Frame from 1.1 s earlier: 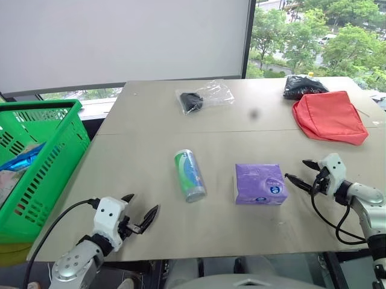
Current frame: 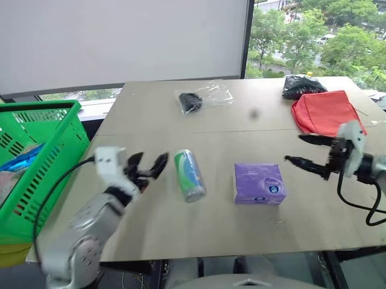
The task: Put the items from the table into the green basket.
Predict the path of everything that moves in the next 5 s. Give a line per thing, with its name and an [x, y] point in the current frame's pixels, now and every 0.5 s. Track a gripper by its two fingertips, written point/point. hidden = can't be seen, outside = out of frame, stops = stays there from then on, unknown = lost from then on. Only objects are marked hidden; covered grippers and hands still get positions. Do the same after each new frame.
green and blue drink can: [190, 176] [185, 178] [181, 181] [173, 176] [150, 152] hidden [8, 160] hidden hidden hidden hidden
purple tissue pack: [259, 184] [253, 183] [249, 183] [247, 183] [250, 182] [262, 186] [264, 186] [260, 185] [254, 184] [242, 182] [232, 174]
left gripper: [144, 152]/[168, 152] [167, 162]/[188, 162] [168, 172]/[186, 171] [164, 170]/[178, 169] [117, 136]/[132, 135] [27, 95]/[42, 95] outside [148, 131]/[171, 144] [176, 166]/[193, 189] [177, 162]/[195, 184] [181, 158]/[200, 177]
right gripper: [298, 136]/[285, 157] [272, 143]/[264, 170] [263, 147]/[256, 177] [258, 147]/[252, 177] [246, 136]/[240, 166] [219, 112]/[213, 142] [223, 108]/[215, 134] [259, 137]/[250, 159] [271, 174]/[263, 189] [258, 175]/[253, 180] [246, 160]/[243, 162]

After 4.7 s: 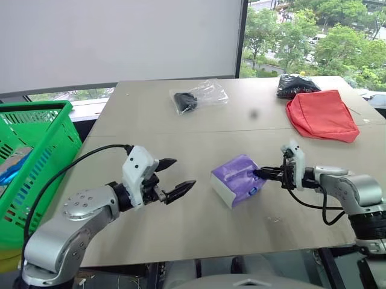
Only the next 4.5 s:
purple tissue pack: [238, 181] [228, 169] [225, 166] [232, 169] [236, 171] [237, 172] [240, 171] [242, 171] [174, 100] [107, 58]
left gripper: [177, 160]/[197, 181] [183, 156]/[203, 174] [192, 154]/[209, 168] [211, 160]/[221, 169] [222, 166]/[227, 170] [219, 156]/[228, 161] [227, 164]/[236, 168] [232, 166]/[236, 169] [163, 103]/[167, 106] [95, 65]/[98, 68]
right gripper: [256, 170]/[253, 173] [240, 152]/[237, 155] [232, 144]/[229, 146] [230, 143]/[227, 146] [233, 141]/[230, 145] [269, 151]/[264, 165] [285, 156]/[282, 178] [284, 154]/[281, 177] [263, 128]/[259, 151] [248, 110]/[242, 132]

